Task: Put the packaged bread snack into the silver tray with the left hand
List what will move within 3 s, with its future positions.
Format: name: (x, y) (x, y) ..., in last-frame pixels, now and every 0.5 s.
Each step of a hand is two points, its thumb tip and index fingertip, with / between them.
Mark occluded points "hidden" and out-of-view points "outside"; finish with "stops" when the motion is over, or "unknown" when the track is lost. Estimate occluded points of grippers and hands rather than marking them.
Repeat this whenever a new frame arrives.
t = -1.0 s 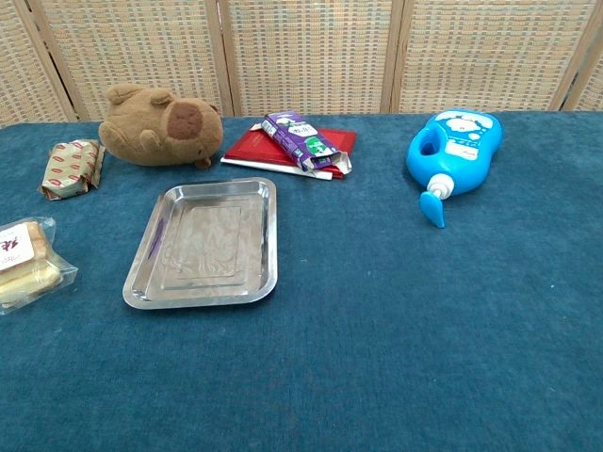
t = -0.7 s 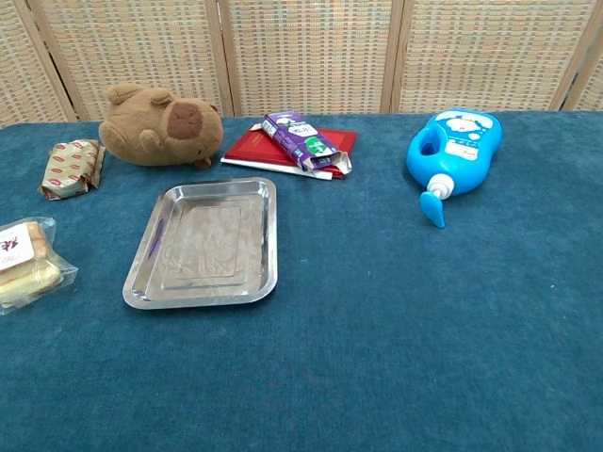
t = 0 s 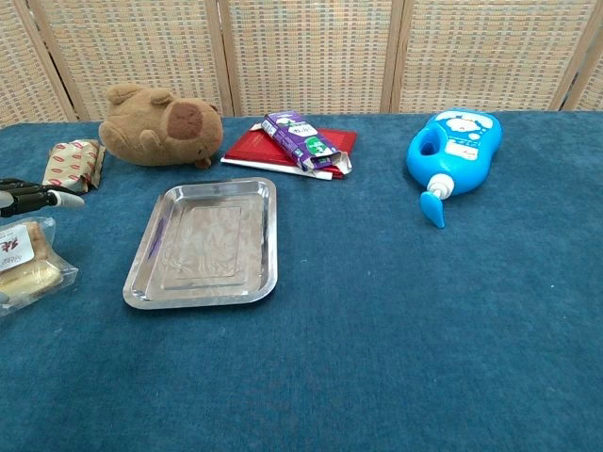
packaged bread snack in clear wrapper: (21, 264) (13, 266) (7, 220) (134, 204) (194, 219) (204, 233) (204, 233)
left robot hand: (8, 299)/(83, 202) (9, 304)/(74, 215) (8, 242)/(26, 194) (141, 226)/(156, 180) (168, 209)/(185, 145) (128, 176)/(150, 81) outside

